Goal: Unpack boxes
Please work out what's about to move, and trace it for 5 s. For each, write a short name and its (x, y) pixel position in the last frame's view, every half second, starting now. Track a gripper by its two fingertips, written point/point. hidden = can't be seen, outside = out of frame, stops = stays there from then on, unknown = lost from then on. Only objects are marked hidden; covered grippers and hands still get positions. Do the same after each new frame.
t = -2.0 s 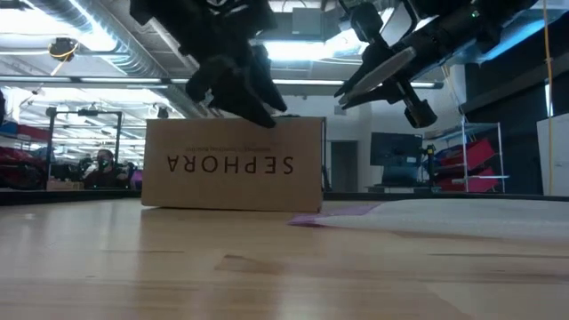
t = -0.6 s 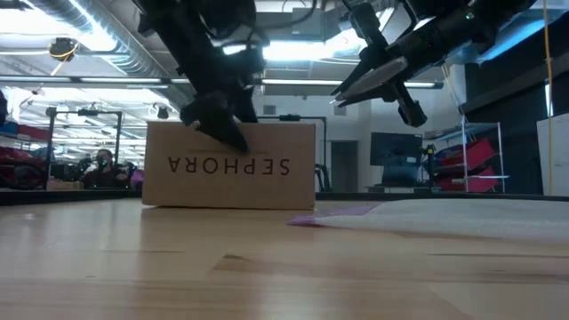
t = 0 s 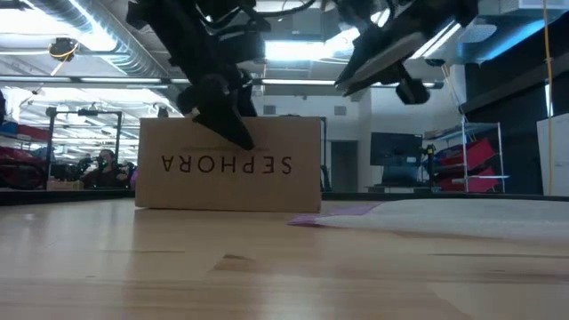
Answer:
gray box cutter: (385, 60) (388, 64) (381, 70) (377, 76) (377, 79) (376, 80) (373, 83) (372, 84) (374, 80) (378, 73) (374, 72)
robot's left gripper: (259, 134)/(249, 149) (267, 128)/(257, 142) (270, 126)/(256, 143) (270, 126)/(256, 144) (271, 125)/(257, 143) (271, 125)/(258, 143) (271, 125)/(259, 142) (271, 125)/(259, 142) (273, 126)/(262, 144) (279, 122)/(272, 139) (282, 119)/(275, 136)
robot's right gripper: (339, 86)/(343, 92) (340, 98)/(345, 104) (335, 104)/(340, 109) (334, 110)/(339, 115) (336, 115)/(341, 119) (336, 113)/(342, 118) (336, 113)/(341, 118) (330, 118)/(335, 123) (331, 116)/(336, 121) (335, 107)/(341, 112) (334, 109)/(340, 114)

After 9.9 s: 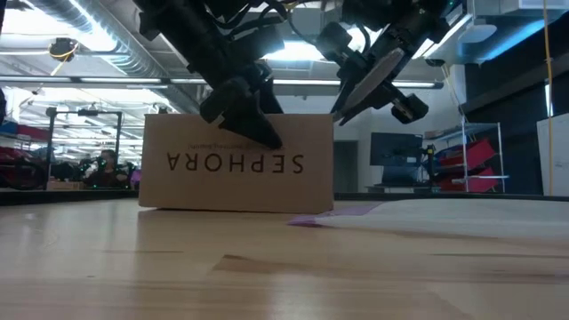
gray box cutter: (373, 80) (374, 78) (375, 76) (376, 74) (376, 73) (381, 70) (387, 66) (392, 57) (395, 59) (399, 72) (398, 45)
robot's left gripper: (287, 126)/(281, 145) (291, 122)/(284, 142) (301, 111)/(296, 131) (307, 107)/(305, 126) (313, 118)/(312, 142) (315, 116)/(314, 140) (309, 118)/(308, 144) (294, 131)/(296, 153) (285, 140)/(294, 153) (287, 139)/(293, 148) (300, 129)/(324, 103)
robot's right gripper: (333, 119)/(339, 123) (334, 116)/(340, 121) (335, 116)/(341, 121) (336, 116)/(342, 121) (337, 114)/(344, 119) (340, 110)/(346, 115) (349, 105)/(355, 110) (350, 77)/(355, 82) (361, 66)/(365, 72) (389, 96)/(388, 99) (371, 91)/(366, 89)

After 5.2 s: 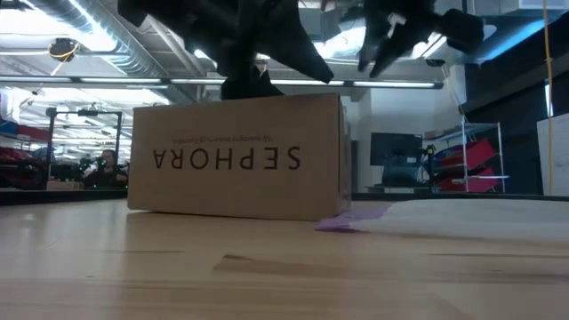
gray box cutter: (397, 23) (380, 59) (378, 68) (376, 76) (376, 74) (376, 72) (375, 73) (373, 74) (371, 76) stops
robot's left gripper: (302, 128)/(330, 96) (309, 117)/(337, 81) stops
robot's right gripper: (369, 75)/(363, 71) (361, 96)/(355, 92) (367, 105)/(360, 101) (366, 108)/(359, 104) (366, 103)/(360, 99) (364, 103)/(357, 100) (364, 104)/(357, 100) (363, 105)/(356, 101) (362, 106)/(355, 102) stops

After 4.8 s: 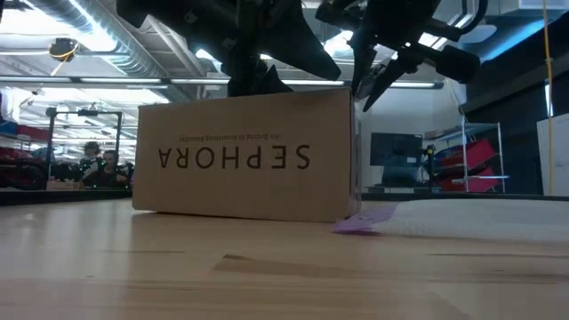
gray box cutter: (371, 78) (371, 79) (370, 88) (376, 82) (383, 76) (464, 70) (485, 44) (462, 29) (434, 21) (409, 22) (406, 27)
robot's left gripper: (311, 115)/(337, 84) (311, 115)/(336, 84) (311, 115)/(337, 84) (311, 115)/(336, 84) (310, 116)/(335, 85) (310, 116)/(334, 87) (310, 116)/(332, 89) (310, 114)/(331, 90) (311, 114)/(330, 92) stops
robot's right gripper: (362, 109)/(355, 105) (363, 110)/(356, 107) (362, 119)/(355, 116) (365, 118)/(358, 115) (375, 111)/(368, 108) (424, 107)/(422, 109) (414, 72)/(417, 80) (378, 65)/(384, 74) (382, 58)/(389, 67) (372, 50)/(380, 57) (357, 63)/(365, 70)

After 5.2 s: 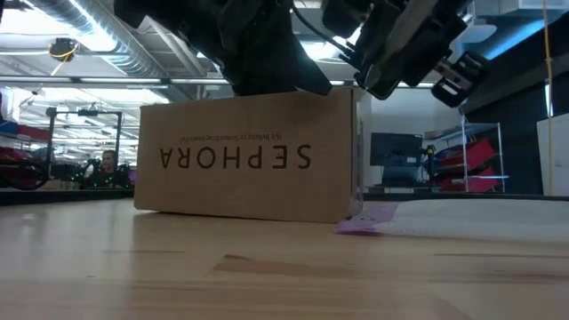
robot's left gripper: (312, 112)/(328, 95) (313, 112)/(329, 95) (313, 112)/(328, 97) (314, 113)/(330, 98) (318, 109)/(337, 94) (318, 108)/(337, 94) (319, 113)/(338, 100) stops
robot's right gripper: (366, 67)/(376, 74) (364, 76)/(372, 82) (362, 86)/(370, 92) (363, 84)/(371, 89) (361, 79)/(369, 85) (358, 77)/(367, 83) (356, 75)/(364, 81) (343, 64)/(351, 70) (358, 82)/(366, 87) (362, 89)/(371, 94) (358, 85)/(366, 90)

